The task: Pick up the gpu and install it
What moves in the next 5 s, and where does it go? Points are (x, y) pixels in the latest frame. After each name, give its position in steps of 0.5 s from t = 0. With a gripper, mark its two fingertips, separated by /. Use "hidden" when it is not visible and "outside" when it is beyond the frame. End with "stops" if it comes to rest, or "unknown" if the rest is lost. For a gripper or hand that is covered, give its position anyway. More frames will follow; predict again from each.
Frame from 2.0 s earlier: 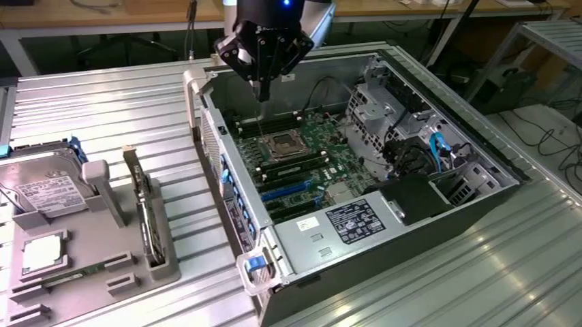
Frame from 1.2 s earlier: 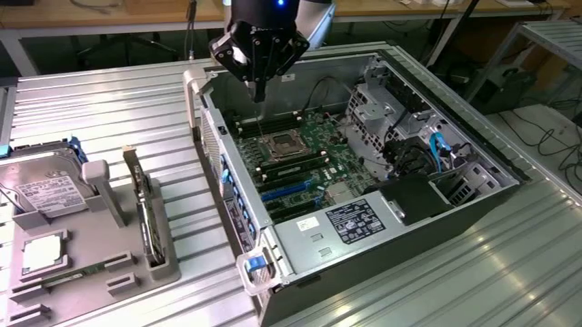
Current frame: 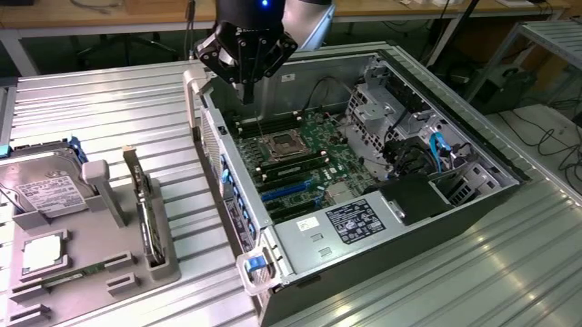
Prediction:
gripper: (248, 100)/(247, 100) (245, 101)/(244, 101) (241, 101)/(240, 101) (237, 102)/(236, 102) (233, 103)/(232, 103) (228, 104)/(228, 104) (222, 105)/(222, 105) (217, 106)/(216, 106) (211, 107)/(211, 107) (206, 108)/(205, 108) (199, 109)/(199, 109)

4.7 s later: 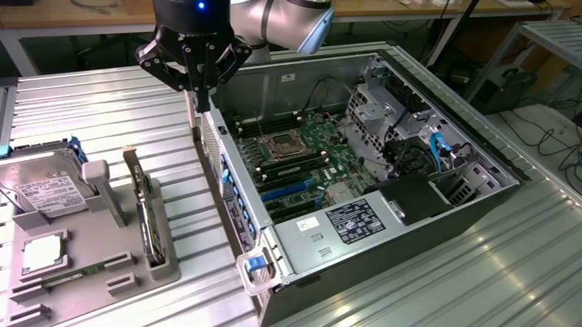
gripper: (203, 108)/(203, 108) (197, 110)/(197, 110) (191, 111)/(190, 111) (184, 112)/(183, 112) (177, 114)/(176, 114) (171, 115)/(170, 115) (163, 116)/(163, 116) (157, 118)/(156, 118) (149, 119)/(148, 120) (141, 122)/(140, 122) (131, 128)/(131, 128)

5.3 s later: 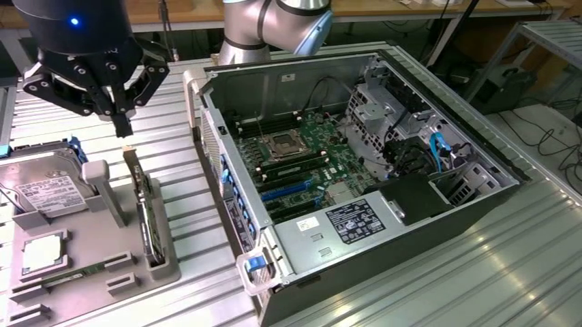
gripper: (126, 132)/(125, 132) (124, 136)/(123, 136) (117, 139)/(117, 139) (113, 141)/(113, 141) (113, 141)/(112, 141) (113, 141)/(113, 141) (116, 140)/(109, 142) (127, 137)/(98, 144) (140, 133)/(82, 146) (141, 136)/(83, 149) (142, 139)/(84, 152)

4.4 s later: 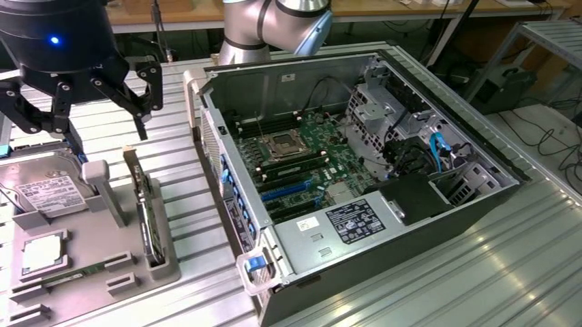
gripper: (141, 136)/(83, 149) (142, 138)/(84, 151) (142, 142)/(85, 155) (143, 146)/(86, 159) (144, 149)/(86, 162) (144, 152)/(87, 165) (145, 156)/(88, 170) (146, 159)/(89, 173) (147, 162)/(89, 176) (148, 166)/(90, 180) (149, 169)/(91, 184)

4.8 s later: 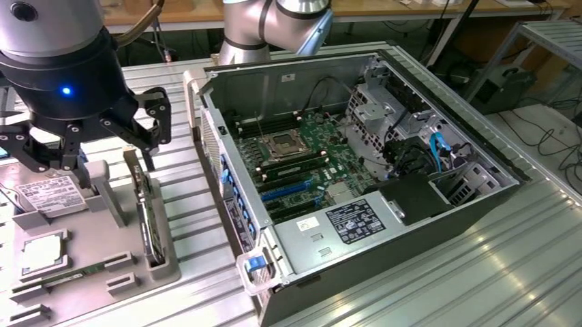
gripper: (148, 168)/(91, 183) (149, 172)/(92, 187) (151, 177)/(94, 192) (152, 182)/(96, 197) (153, 186)/(97, 202) (154, 189)/(99, 205) (155, 192)/(101, 207) (156, 193)/(103, 208) (157, 195)/(104, 210) stops

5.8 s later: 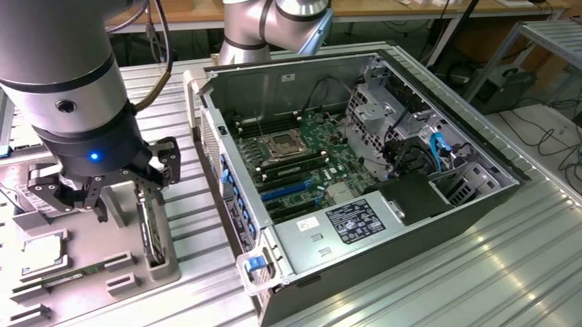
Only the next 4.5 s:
gripper: (159, 202)/(108, 216) (160, 205)/(110, 219) (161, 207)/(111, 221) (161, 208)/(112, 222) (162, 210)/(114, 224) (163, 213)/(115, 226) (163, 214)/(116, 227) (163, 214)/(116, 227) (163, 211)/(116, 224) (162, 208)/(116, 221)

